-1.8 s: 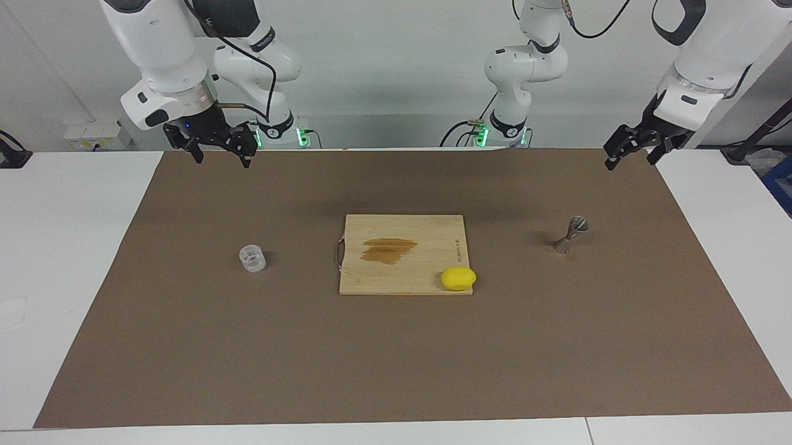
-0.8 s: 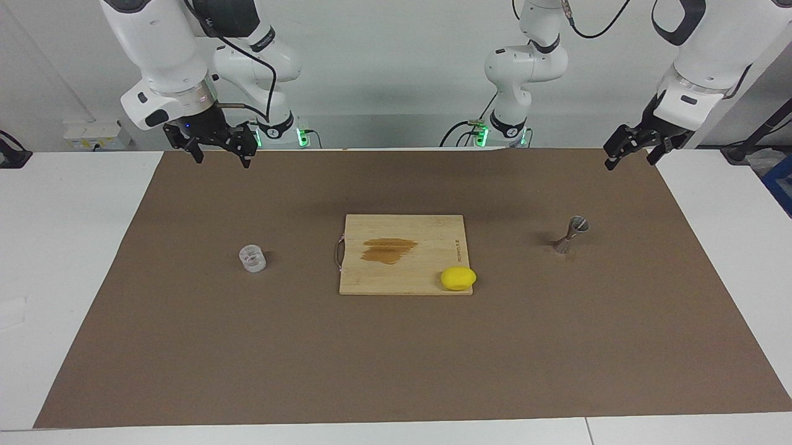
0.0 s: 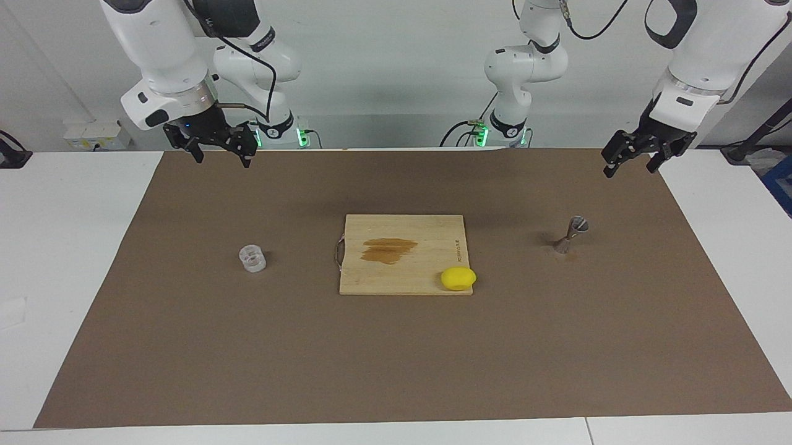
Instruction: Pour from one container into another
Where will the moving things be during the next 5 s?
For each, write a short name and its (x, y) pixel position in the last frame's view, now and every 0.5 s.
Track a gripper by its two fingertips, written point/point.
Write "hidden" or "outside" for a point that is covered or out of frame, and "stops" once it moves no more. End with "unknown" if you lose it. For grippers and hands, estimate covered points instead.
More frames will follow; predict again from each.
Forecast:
robot's left gripper: (611, 173)/(651, 169) (601, 190)/(639, 186) (588, 211)/(624, 206) (583, 232)/(617, 227) (583, 234)/(617, 229) (571, 221)/(605, 217) (567, 216)/(602, 213) (574, 212)/(606, 217) (585, 207)/(617, 226) (581, 203)/(605, 233) (573, 201)/(589, 233)

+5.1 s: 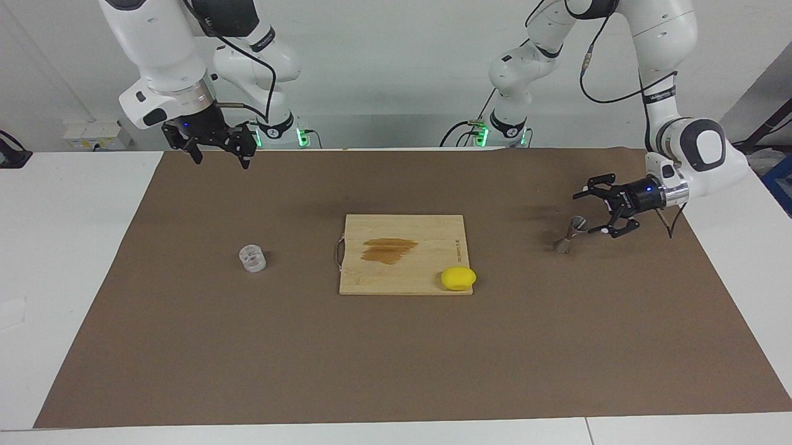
metal jigger: (570, 235) (570, 235) (570, 235) (570, 235) (570, 235) (570, 235) (570, 235) (545, 235) (509, 231) (472, 228) (434, 226)
robot's left gripper: (575, 199)/(590, 231) (577, 203)/(591, 232) (571, 205)/(584, 235) (571, 206)/(585, 235) (573, 211)/(586, 234) (573, 216)/(583, 233) (573, 217)/(581, 233) (550, 218)/(556, 233) (514, 215)/(516, 231) (478, 207)/(480, 224) (438, 209)/(440, 227)

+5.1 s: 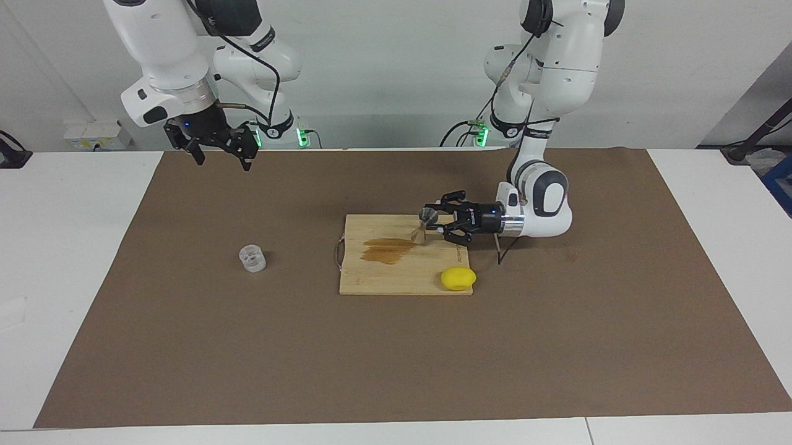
metal jigger: (423, 226) (385, 226) (378, 232) stops
robot's left gripper: (428, 210)/(430, 227) (386, 209)/(388, 227) (376, 216)/(379, 232) (377, 216)/(381, 235) (381, 212)/(389, 242) (405, 214)/(414, 242) (447, 211)/(455, 238) (510, 200)/(514, 225) (558, 191)/(558, 216) (591, 169)/(590, 195) (609, 150)/(607, 177)
robot's right gripper: (203, 161)/(246, 167) (203, 162)/(246, 168) (203, 162)/(246, 168) (202, 163)/(245, 170) (193, 165)/(230, 179) (197, 183)/(217, 204) (203, 202)/(211, 228) (206, 220)/(207, 249) (221, 234)/(219, 265) (232, 247)/(229, 277) (250, 249)/(248, 278)

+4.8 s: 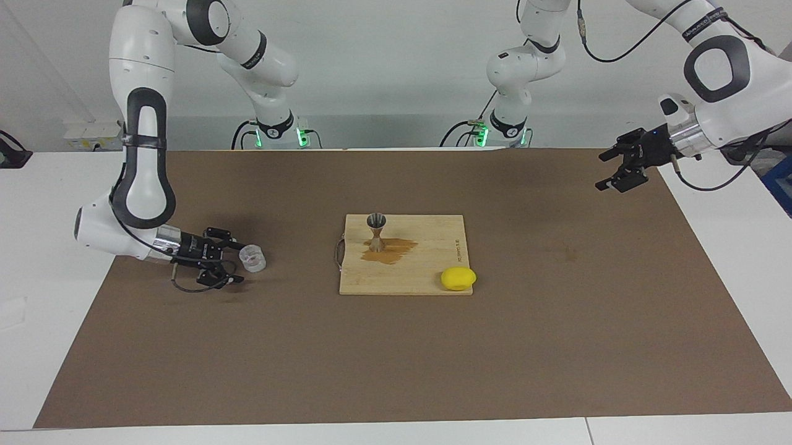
small clear glass: (252, 258) (252, 258) (254, 260) (267, 253) (289, 243) (327, 230) (351, 224) stops
robot's left gripper: (602, 159)/(600, 186) (609, 137)/(610, 166) (599, 143)/(619, 174) (594, 149)/(630, 169) (603, 160)/(643, 164) (606, 161)/(645, 162) (607, 169)/(646, 170) (601, 186)/(640, 187) (596, 189)/(634, 189) stops
robot's right gripper: (244, 250)/(242, 279) (254, 250)/(253, 277) (259, 256)/(258, 272) (257, 255)/(256, 272) (294, 240)/(294, 257) (325, 230)/(327, 246) (348, 225)/(351, 241) (354, 222)/(359, 237) (353, 222)/(361, 236) stops

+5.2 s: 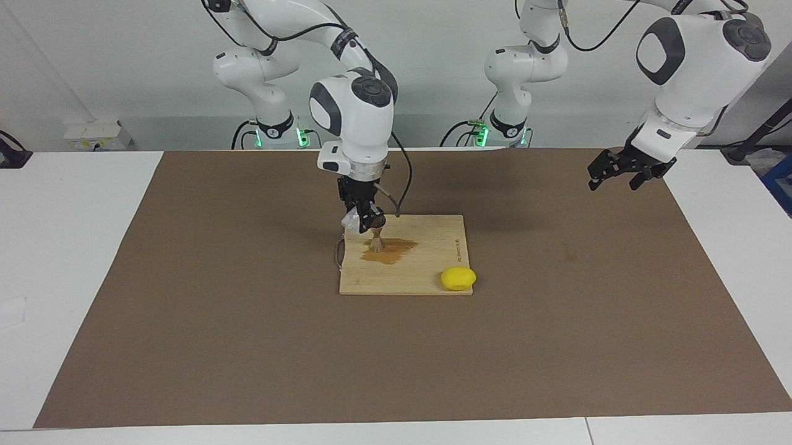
small clear glass: (354, 219) (354, 218) (354, 218) (354, 219) (353, 219) (353, 221) (325, 231) (287, 245) (269, 251) (259, 254) (256, 255)
robot's right gripper: (351, 218)/(362, 231) (352, 217)/(363, 230) (352, 217)/(363, 230) (352, 217)/(363, 230) (352, 216)/(361, 230) (350, 220)/(356, 235) (326, 230)/(329, 246) (290, 242)/(290, 258) (267, 251)/(267, 266) (254, 246)/(251, 272) (222, 231)/(224, 257)

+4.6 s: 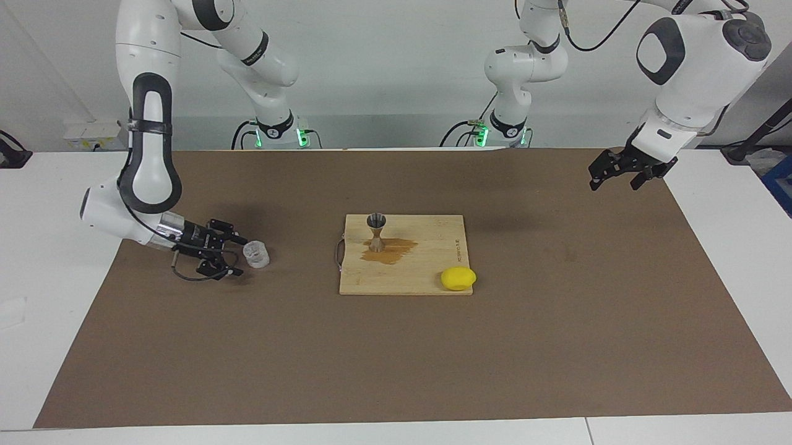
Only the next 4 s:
robot's left gripper: (596, 187)/(634, 186) (595, 187)/(632, 185) (584, 190)/(619, 185) (581, 191)/(616, 184) (583, 190)/(618, 183) (590, 187)/(627, 183) stops
robot's right gripper: (246, 244)/(243, 273) (218, 226)/(223, 250) (245, 213)/(270, 229) (233, 197)/(271, 205) (204, 170)/(248, 175) (196, 168)/(240, 172) (200, 168)/(244, 170) stops

